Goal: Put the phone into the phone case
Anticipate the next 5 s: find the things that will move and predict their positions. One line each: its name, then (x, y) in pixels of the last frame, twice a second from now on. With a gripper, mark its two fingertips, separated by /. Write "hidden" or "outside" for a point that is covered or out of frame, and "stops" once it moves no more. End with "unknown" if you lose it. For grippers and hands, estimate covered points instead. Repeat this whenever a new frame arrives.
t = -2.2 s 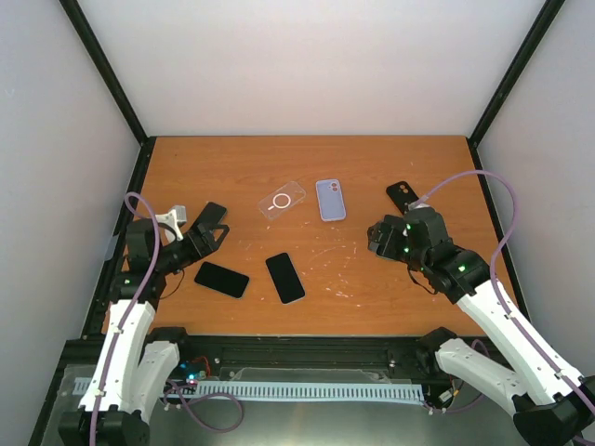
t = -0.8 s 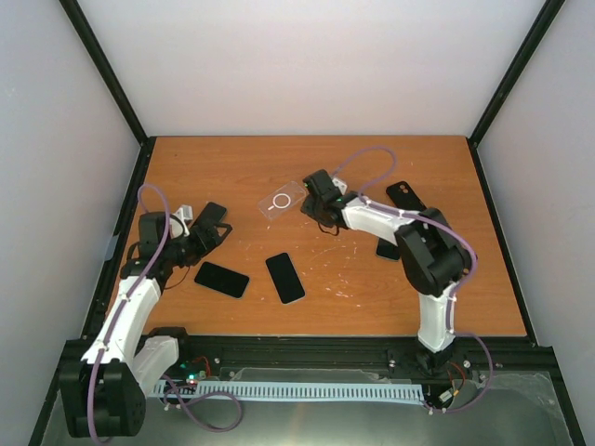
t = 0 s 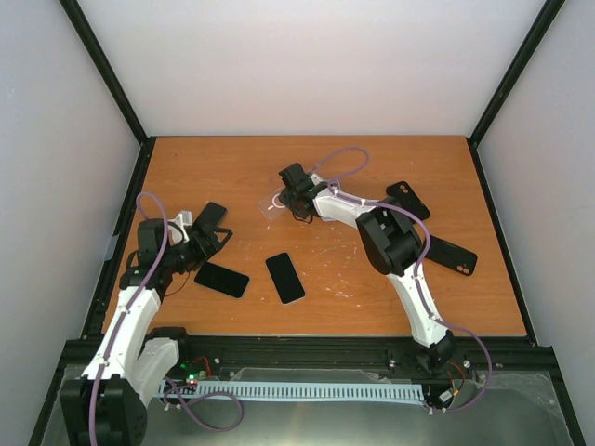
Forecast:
clear phone case with white ring: (282, 200) (285, 203) (289, 207) (317, 248) (322, 278) stops
black-screen phone: (285, 278) (285, 278) (285, 278) (285, 278) (285, 278) (285, 278) (285, 278) (290, 280) (294, 282) (301, 284) (322, 280)
robot's left gripper: (212, 248)/(230, 232) (212, 249)/(229, 233) (213, 252)/(230, 235) (215, 252)/(232, 236) (214, 253)/(232, 236) (204, 246)/(222, 230) (197, 244)/(217, 227) (196, 245)/(216, 228) (200, 247)/(219, 230) (220, 256)/(235, 240) (229, 255)/(243, 241)
robot's right gripper: (286, 199)/(294, 205) (292, 203)/(294, 204) (303, 207)/(303, 207) (330, 240)/(330, 240) (323, 267)/(330, 265) (282, 273)/(303, 266) (270, 276)/(297, 266) (267, 277)/(293, 266) (273, 281)/(295, 271) (286, 276)/(309, 268) (308, 272)/(331, 266)

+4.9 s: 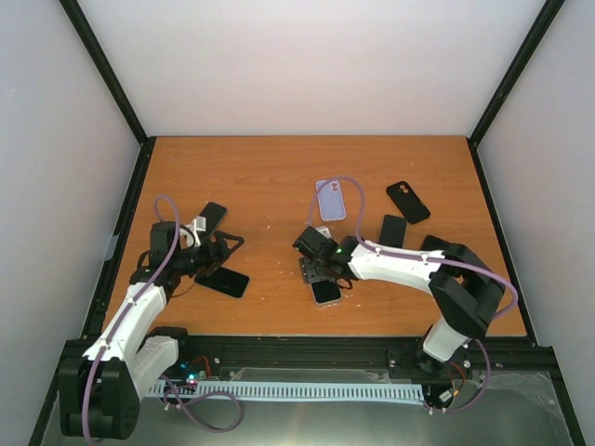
clear phone case with white ring: (323, 282) (323, 282) (323, 282) (323, 282) (323, 282) (323, 282) (315, 281) (305, 280) (302, 279) (299, 278) (296, 278)
black-screen phone: (322, 280) (323, 282) (323, 282) (323, 282) (323, 282) (323, 282) (315, 281) (305, 280) (302, 279) (299, 278) (296, 278)
robot's left gripper: (229, 255)/(243, 241) (229, 255)/(243, 241) (229, 257)/(243, 242) (239, 260)/(254, 247) (257, 267)/(272, 255) (270, 274)/(284, 263) (281, 279)/(291, 272) (288, 285)/(294, 280) stops
robot's right gripper: (307, 270)/(331, 264) (308, 275)/(331, 269) (307, 272)/(333, 266) (315, 275)/(337, 271) (314, 273)/(333, 271) (322, 283)/(345, 280) (309, 282)/(329, 283) (301, 277)/(317, 281) (303, 274)/(319, 281) (297, 270)/(311, 278) (293, 263)/(304, 271)

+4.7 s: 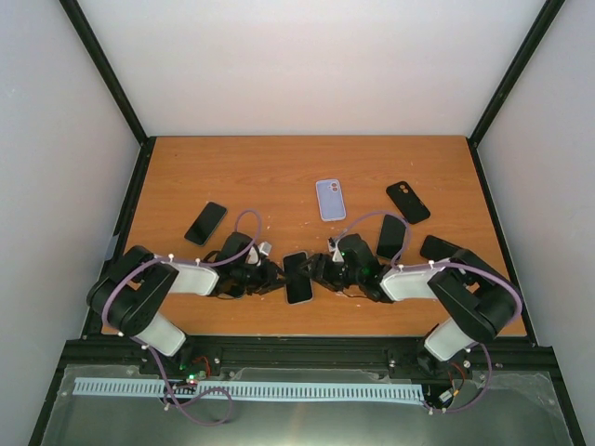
robot's left gripper: (286, 284)/(292, 280) (282, 284)/(291, 279) (280, 284)/(287, 280) (277, 284)/(286, 280) (277, 283)/(287, 279) (279, 280)/(289, 276) (281, 277)/(291, 272) (282, 276)/(292, 272) (268, 265)/(281, 258) (278, 268)/(284, 265) (282, 268)/(283, 266)
robot's right gripper: (296, 268)/(309, 277) (292, 262)/(302, 270) (291, 263)/(299, 270) (288, 277)/(296, 284) (290, 280)/(294, 285) (292, 280)/(296, 285) (295, 279)/(298, 282) (297, 278)/(298, 280) (302, 274)/(303, 275) stops

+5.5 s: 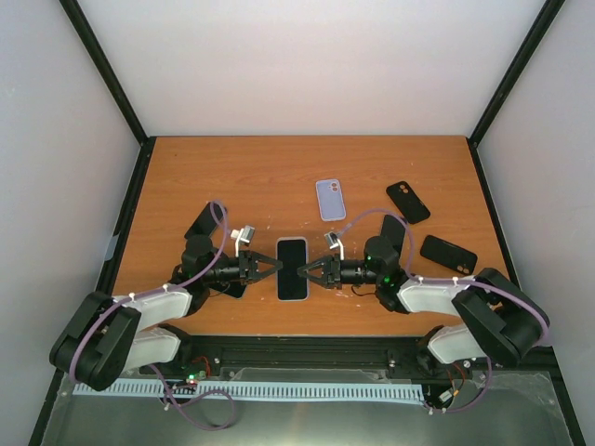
clear phone case with white ring: (292, 269) (290, 269) (287, 266) (286, 261) (286, 255) (288, 257) (291, 267) (291, 280) (290, 283) (289, 268) (292, 255)
black-screen phone: (292, 269) (290, 269) (287, 266) (286, 261) (286, 255) (288, 257) (291, 267) (291, 280) (290, 283) (289, 268) (292, 255)
robot's left gripper: (282, 266)/(282, 265) (279, 265)/(280, 263) (276, 259)/(277, 257) (274, 263)/(276, 256) (274, 269)/(277, 260) (277, 268)/(277, 266) (276, 273)/(277, 272) (274, 288)/(275, 287) (273, 288)/(274, 288) (267, 261)/(273, 257) (262, 255)/(265, 250)
robot's right gripper: (298, 272)/(299, 273) (296, 268)/(298, 274) (292, 272)/(294, 277) (293, 269)/(293, 270) (293, 258)/(293, 260) (293, 264)/(294, 268) (307, 264)/(307, 272) (300, 259)/(308, 258) (304, 264)/(305, 264) (306, 253)/(306, 254) (313, 240)/(312, 241)

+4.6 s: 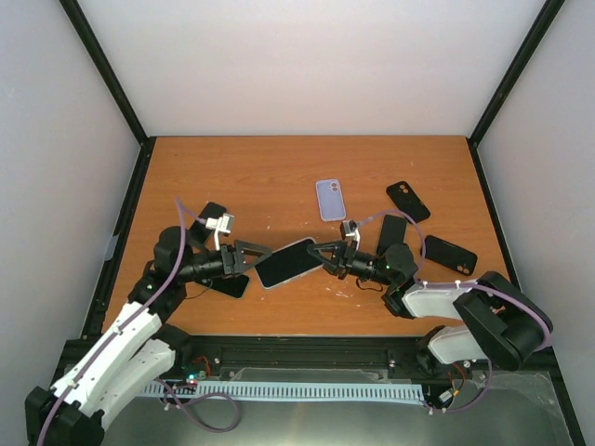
clear phone case with white ring: (289, 263) (293, 252) (294, 252) (294, 255) (294, 256) (290, 263) (286, 271) (284, 270) (285, 254) (286, 240) (286, 240)
black-screen phone: (289, 263) (293, 252) (294, 252) (294, 255) (294, 256) (290, 262) (286, 271) (284, 270) (285, 254) (286, 240) (286, 240)
robot's left gripper: (264, 256)/(270, 252) (263, 258)/(264, 253) (266, 253)/(266, 252) (267, 256)/(267, 255) (266, 257)/(266, 256) (264, 251)/(270, 255) (273, 276)/(272, 280) (276, 275)/(277, 275) (279, 256)/(279, 256) (280, 246)/(281, 245) (279, 244)/(280, 243)
robot's right gripper: (308, 248)/(307, 249) (315, 238)/(314, 240) (315, 239)/(314, 241) (315, 242)/(314, 244) (315, 245)/(315, 248) (311, 257)/(311, 257) (305, 263)/(305, 263) (301, 251)/(303, 252) (303, 255)/(308, 263) (293, 255)/(294, 261) (291, 257)/(292, 257)

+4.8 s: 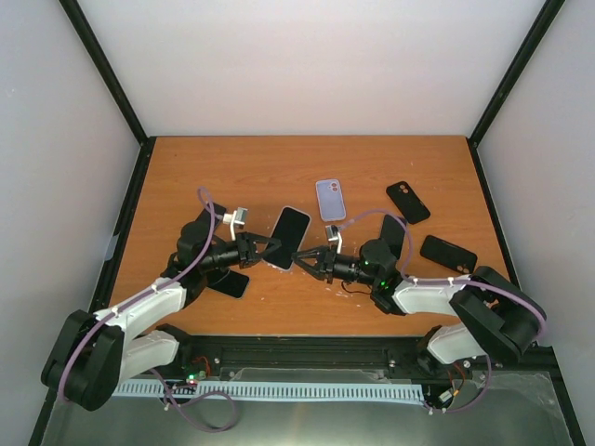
clear phone case with white ring: (286, 239) (286, 242) (293, 264) (301, 286) stops
black-screen phone: (286, 239) (286, 242) (293, 264) (301, 286) stops
lavender phone case: (330, 200) (330, 200) (330, 200) (330, 200) (330, 200) (330, 200) (332, 212) (335, 228) (338, 244) (341, 256) (341, 256)
robot's left gripper: (280, 244)/(280, 243) (278, 248)/(280, 245) (258, 259)/(274, 243) (237, 270)/(259, 249) (235, 255)/(259, 240) (236, 249)/(261, 239) (234, 249)/(260, 239) (234, 254)/(260, 244) stops
robot's right gripper: (292, 257)/(292, 258) (293, 260)/(293, 261) (300, 287)/(301, 288) (308, 298)/(312, 301) (329, 262)/(340, 265) (346, 215)/(357, 216) (339, 209)/(347, 209) (348, 219)/(349, 219) (352, 260)/(353, 260) (354, 266)/(362, 267) (373, 244)/(401, 252)

